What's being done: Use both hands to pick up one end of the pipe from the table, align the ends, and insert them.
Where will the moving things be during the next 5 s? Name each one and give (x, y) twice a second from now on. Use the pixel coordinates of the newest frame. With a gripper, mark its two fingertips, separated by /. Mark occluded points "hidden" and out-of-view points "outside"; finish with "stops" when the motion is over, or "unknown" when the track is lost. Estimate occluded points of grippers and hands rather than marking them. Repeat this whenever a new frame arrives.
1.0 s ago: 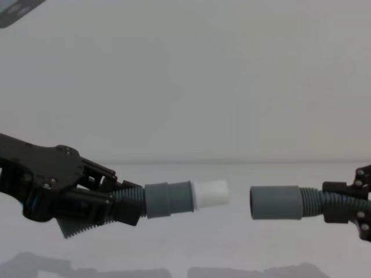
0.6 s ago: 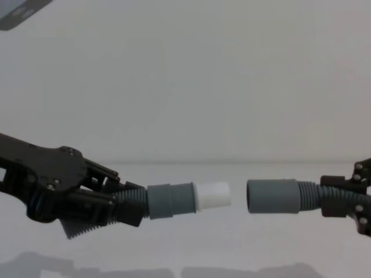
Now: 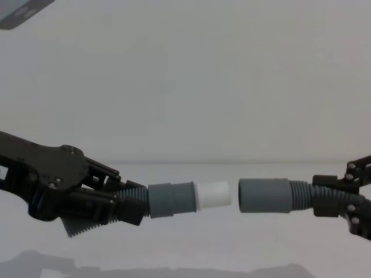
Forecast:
gray hose with socket end: (307, 196) (303, 191) (301, 188) (301, 188) (302, 188) (303, 187) (303, 188) (299, 185) (297, 180) (297, 184) (299, 188)
right gripper: (314, 181)/(315, 206) (310, 177)/(310, 202) (307, 173)/(308, 199) (307, 173)/(308, 198) (308, 173)/(308, 197) (309, 173)/(310, 197) (309, 174)/(310, 197) (306, 170)/(307, 192) (304, 165)/(304, 186) (304, 169)/(304, 190) (305, 175)/(306, 195)

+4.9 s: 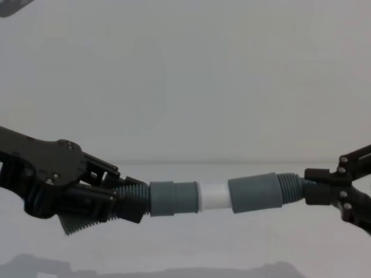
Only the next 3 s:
gray hose with white connector: (150, 200) (150, 200) (152, 200) (154, 201) (155, 200) stops
gray hose with socket end: (299, 188) (300, 189) (298, 184) (296, 182) stops
left gripper: (144, 189)/(141, 212) (144, 189)/(141, 212) (146, 190)/(144, 213) (148, 191)/(147, 214) (149, 190)/(147, 213) (150, 189)/(149, 211) (150, 188)/(149, 210)
right gripper: (305, 174)/(306, 195) (305, 175)/(306, 195) (305, 170)/(305, 190) (304, 167)/(304, 188) stops

